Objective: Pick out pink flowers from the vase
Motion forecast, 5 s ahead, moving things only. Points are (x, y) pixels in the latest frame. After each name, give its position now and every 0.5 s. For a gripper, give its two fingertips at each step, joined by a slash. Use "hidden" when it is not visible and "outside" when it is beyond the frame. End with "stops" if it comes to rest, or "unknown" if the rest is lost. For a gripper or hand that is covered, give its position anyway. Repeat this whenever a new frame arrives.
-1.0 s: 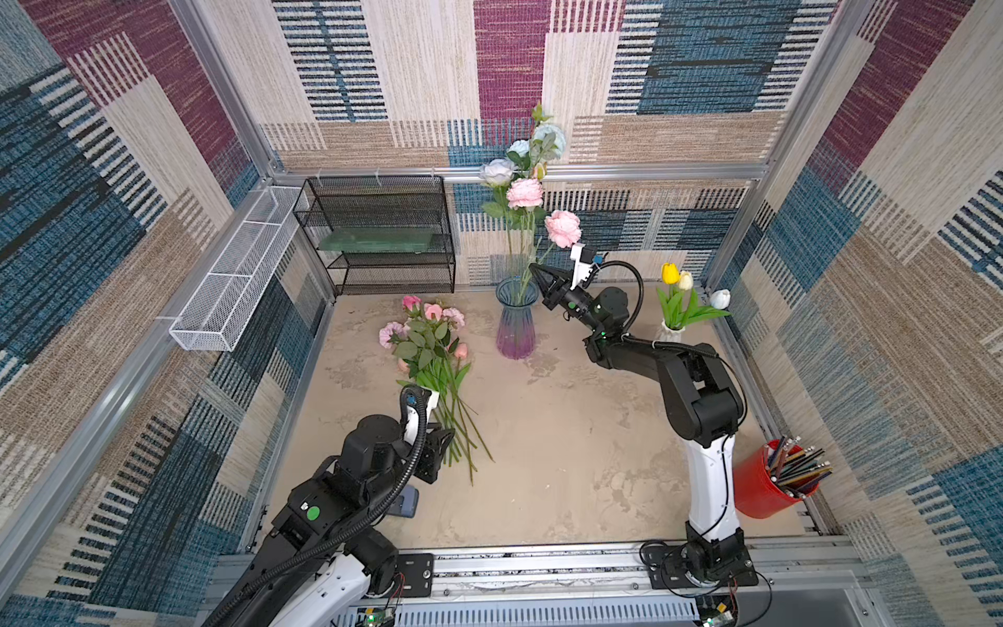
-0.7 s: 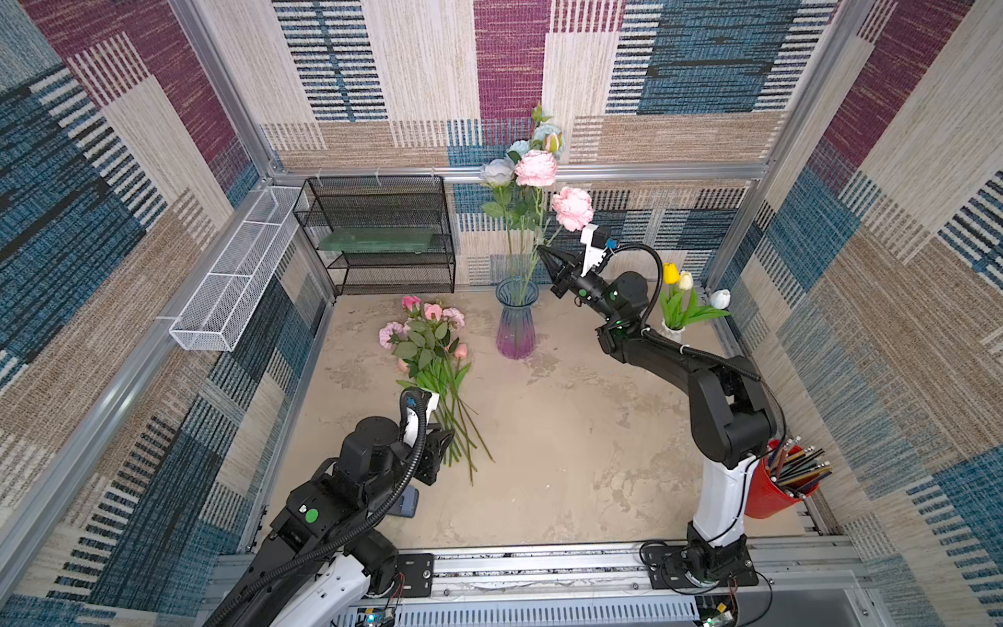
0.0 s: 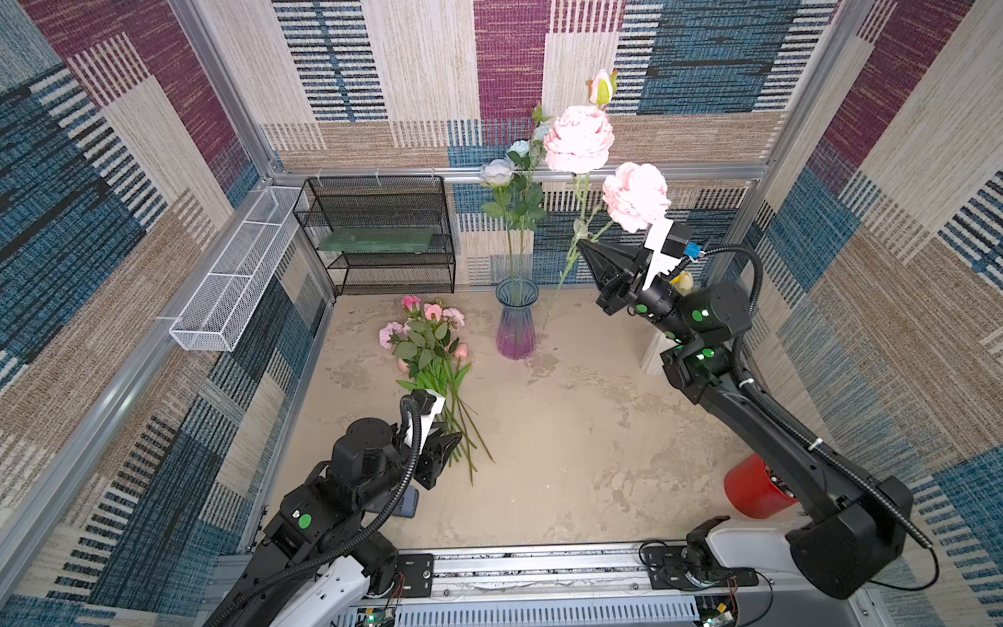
pale pink peony stem: (599, 182) (592, 282) (603, 296) (604, 298) (605, 301) (548, 305) (448, 320) (415, 334) (415, 337) stops
robot's left gripper: (448, 425)/(461, 434) (487, 391)/(502, 410) (532, 380)/(542, 406) (555, 384)/(563, 403) (555, 386)/(556, 387) (526, 393)/(526, 394) (458, 396)/(459, 396) (444, 405)/(445, 405) (443, 394)/(444, 393) (437, 400)/(444, 397) (421, 387)/(439, 382)
robot's right gripper: (580, 242)/(581, 240) (578, 328)/(578, 326) (585, 344)/(586, 342) (581, 343)/(581, 342) (581, 343)/(581, 341) (582, 352)/(590, 336) (589, 354)/(602, 337) (588, 358)/(602, 341) (585, 360)/(599, 342) (583, 362)/(598, 344) (590, 360)/(609, 338)

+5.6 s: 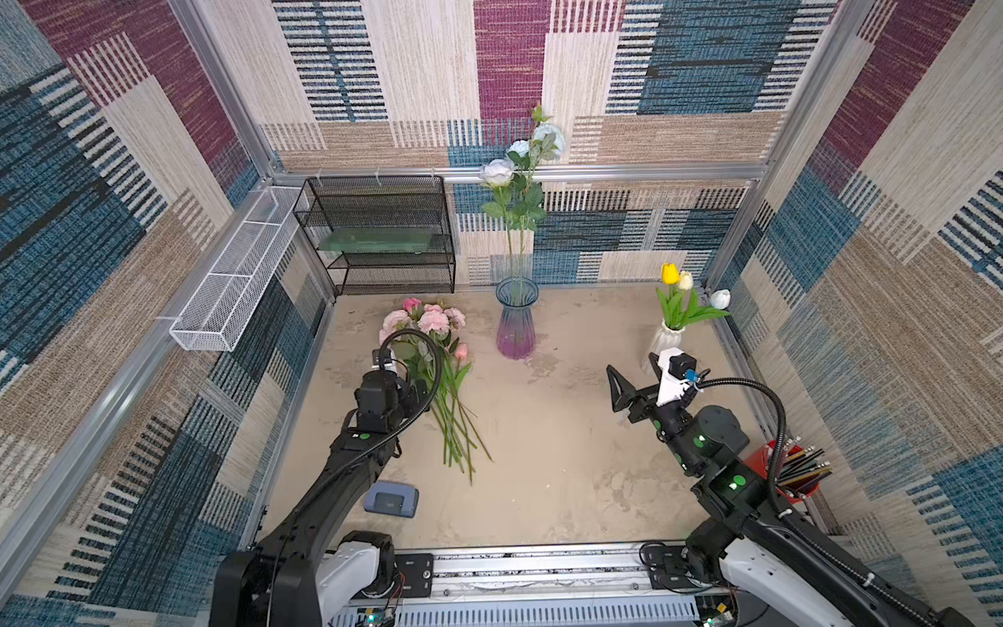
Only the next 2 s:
robot's right gripper: (609, 367)/(648, 356) (638, 375)/(675, 372) (646, 383)/(684, 379) (641, 363)/(676, 358) (640, 364)/(675, 359)

